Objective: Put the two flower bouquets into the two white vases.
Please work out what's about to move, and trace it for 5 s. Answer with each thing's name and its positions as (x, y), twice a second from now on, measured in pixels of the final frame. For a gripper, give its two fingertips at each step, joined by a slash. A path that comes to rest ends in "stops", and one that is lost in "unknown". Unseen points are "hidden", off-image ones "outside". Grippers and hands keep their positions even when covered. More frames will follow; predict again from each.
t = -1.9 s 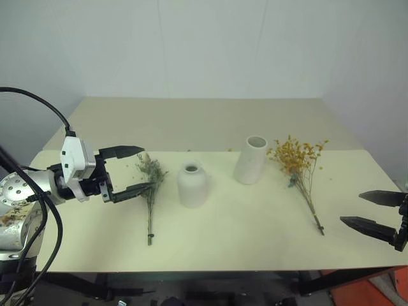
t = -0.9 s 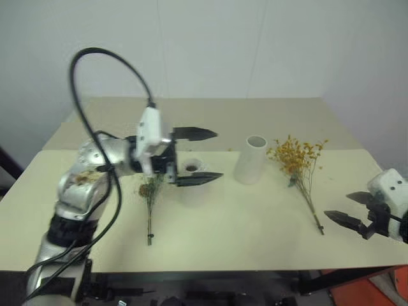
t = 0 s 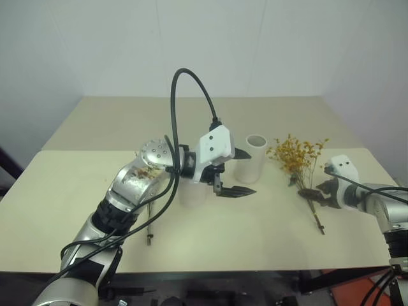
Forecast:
yellow flower bouquet: (301, 175) (300, 169) (304, 110) (308, 51) (293, 51) (273, 78) (263, 94) (261, 102) (264, 116) (264, 120) (264, 120)
left gripper: (252, 157)/(257, 191) (250, 157)/(256, 191) (233, 147)/(243, 178) (217, 137)/(230, 165) (208, 133)/(224, 158) (209, 133)/(224, 158) (210, 132)/(226, 158) (211, 134)/(226, 160) (211, 137)/(225, 164) (174, 118)/(194, 142) (113, 163)/(138, 172)
right gripper: (316, 187)/(298, 192) (304, 187)/(301, 189) (296, 133)/(292, 134) (288, 79)/(284, 79) (268, 82)/(264, 82) (256, 108)/(252, 108) (249, 122)/(244, 122) (267, 122)/(245, 126) (272, 129)/(246, 139) (281, 151)/(259, 167) (267, 172)/(259, 202)

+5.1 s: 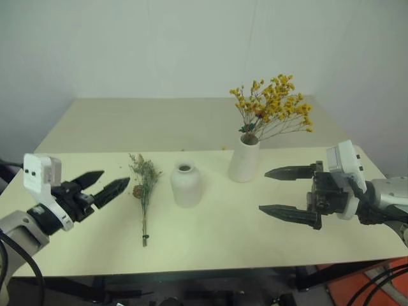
green bouquet with pine cone: (149, 191) (149, 191) (149, 191) (149, 191) (159, 190) (134, 150) (147, 63) (177, 54) (185, 64) (189, 83) (189, 101)
left gripper: (105, 171)/(130, 178) (119, 201)/(143, 204) (135, 207)/(158, 207) (142, 204)/(165, 205) (152, 203)/(157, 205) (133, 172)/(137, 172) (154, 95)/(157, 95) (185, 89)/(188, 90) (193, 103)/(196, 104) (196, 120)/(199, 121) (195, 131)/(197, 133)
right gripper: (264, 175)/(259, 207) (252, 180)/(248, 212) (249, 183)/(246, 215) (250, 182)/(247, 214) (252, 182)/(248, 214) (254, 181)/(249, 212) (250, 174)/(240, 205) (252, 175)/(237, 205) (255, 175)/(238, 203) stops

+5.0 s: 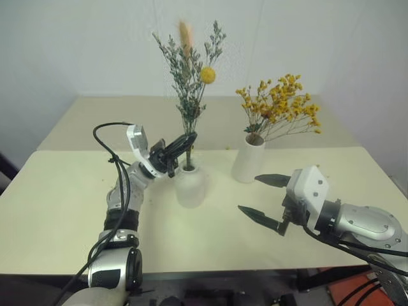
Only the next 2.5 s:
green bouquet with pine cone: (189, 103) (186, 117) (182, 122) (184, 126) stops
left gripper: (194, 132)/(197, 134) (191, 139)/(195, 145) (178, 143)/(184, 163) (163, 164)/(168, 188) (131, 168)/(140, 190) (117, 170)/(129, 193)
right gripper: (254, 178)/(238, 205) (254, 177)/(238, 205) (252, 178)/(237, 205) (253, 180)/(238, 207) (277, 185)/(263, 212) (333, 189)/(316, 216)

